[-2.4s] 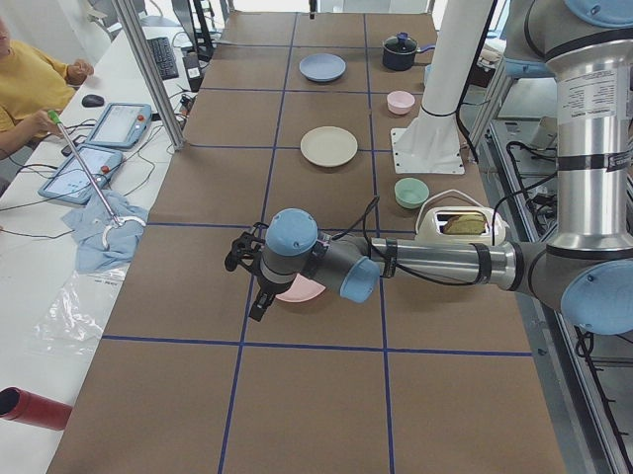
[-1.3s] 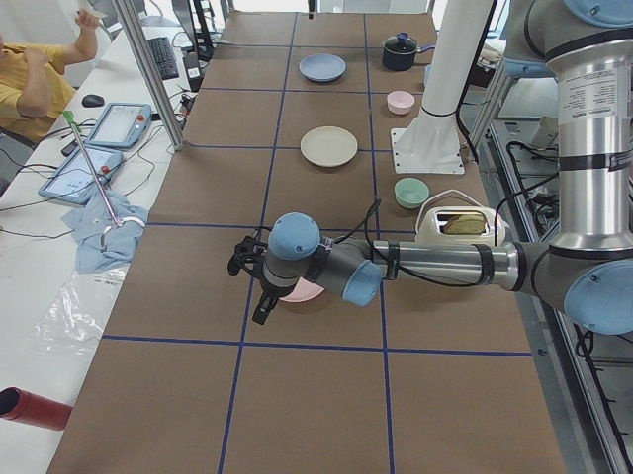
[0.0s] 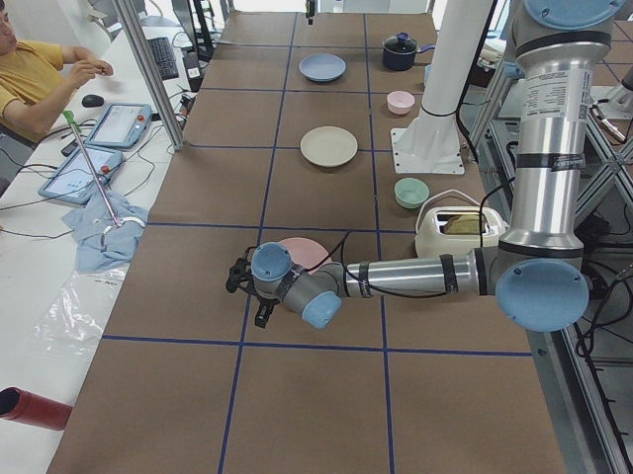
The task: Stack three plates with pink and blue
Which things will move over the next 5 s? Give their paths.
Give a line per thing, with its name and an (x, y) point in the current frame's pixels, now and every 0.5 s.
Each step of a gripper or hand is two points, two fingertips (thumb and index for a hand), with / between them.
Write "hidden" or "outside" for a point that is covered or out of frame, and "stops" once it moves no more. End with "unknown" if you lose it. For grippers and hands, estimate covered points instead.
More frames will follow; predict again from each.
pink plate: (300, 262) (297, 268) (299, 261) (300, 248) (294, 215) (304, 166) (313, 137) (320, 140) (328, 143) stops
black computer mouse: (93, 100) (93, 100) (108, 98) (123, 96) stops
hand on the left: (97, 71)/(105, 68) (100, 90)/(105, 88) (101, 90)/(106, 90) (100, 87)/(106, 91) (94, 85)/(100, 89) (91, 85)/(97, 91) (89, 84)/(95, 91) (88, 81)/(94, 88) (87, 78)/(93, 85) stops
hand on the right: (102, 69)/(111, 72) (111, 66)/(120, 69) (104, 74)/(112, 77) (97, 81)/(104, 85) (97, 81)/(104, 85) (94, 81)/(99, 86) (92, 80)/(97, 86) (93, 79)/(97, 85) stops
robot's left gripper: (266, 316)/(277, 287) (279, 304)/(287, 278) (287, 305)/(294, 282) (295, 291)/(296, 287) (285, 250)/(285, 249) (302, 178)/(302, 177) (319, 159)/(319, 158) (328, 156)/(328, 155) (329, 159)/(329, 156) (329, 157)/(329, 139) (323, 153)/(322, 129)
robot's right gripper: (312, 24)/(310, 18) (312, 26)/(310, 20) (313, 26)/(311, 21) (313, 26)/(311, 21) (313, 26)/(311, 21) (312, 26)/(310, 21) (312, 27)/(310, 21) (312, 27)/(310, 21) (312, 27)/(310, 22) (310, 36)/(309, 29) (312, 47)/(311, 40)

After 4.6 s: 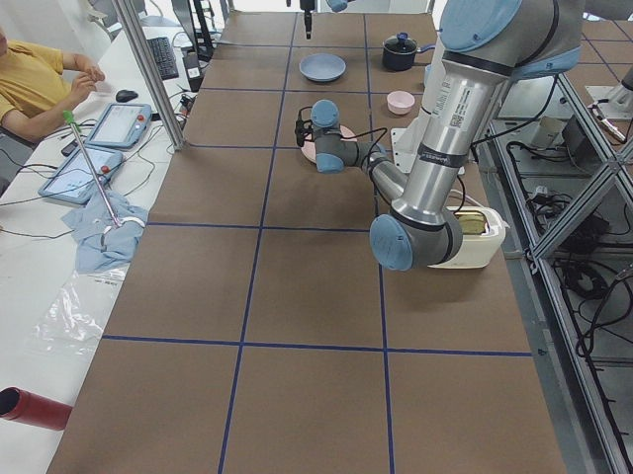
blue plate: (322, 67) (322, 67) (322, 67) (315, 70) (307, 74) (300, 77) (296, 109) (315, 128) (327, 135) stops
robot's left gripper: (327, 155)/(326, 133) (323, 153)/(322, 129) (322, 153)/(321, 129) (321, 153)/(320, 129) (320, 152)/(319, 128) (319, 148)/(318, 124) (307, 158)/(307, 133) (295, 163)/(296, 138) (294, 163)/(295, 138) (294, 164)/(295, 139) (285, 180)/(289, 156)
robot's right gripper: (310, 39)/(309, 32) (312, 50)/(311, 43) (315, 56)/(314, 50) (317, 58)/(316, 54) (316, 57)/(316, 56) (303, 61)/(303, 61) (303, 94)/(303, 93) (322, 115)/(322, 115) (330, 120)/(330, 120) (329, 118)/(331, 116) (317, 97)/(322, 93)

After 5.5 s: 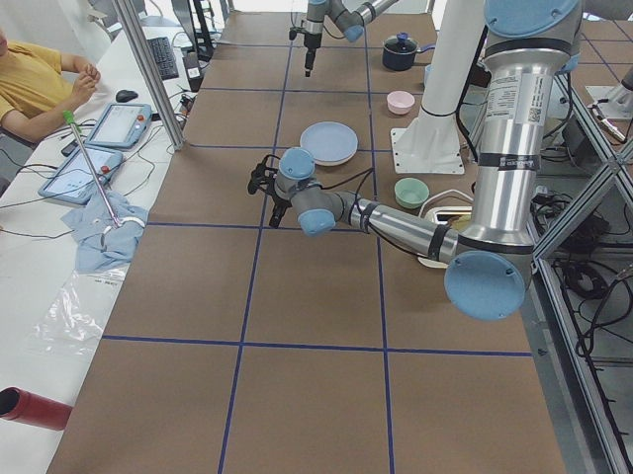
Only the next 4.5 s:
robot's left gripper: (271, 233)/(283, 209) (250, 286)/(268, 260) (243, 311)/(262, 283) (245, 320)/(263, 290) (247, 314)/(265, 283) (257, 317)/(274, 286) (255, 316)/(272, 285) (249, 315)/(267, 284) (251, 318)/(269, 287) (252, 318)/(270, 288)
robot's right gripper: (307, 69)/(309, 62) (302, 42)/(302, 34) (304, 25)/(303, 17) (304, 13)/(304, 5) (305, 6)/outside stops

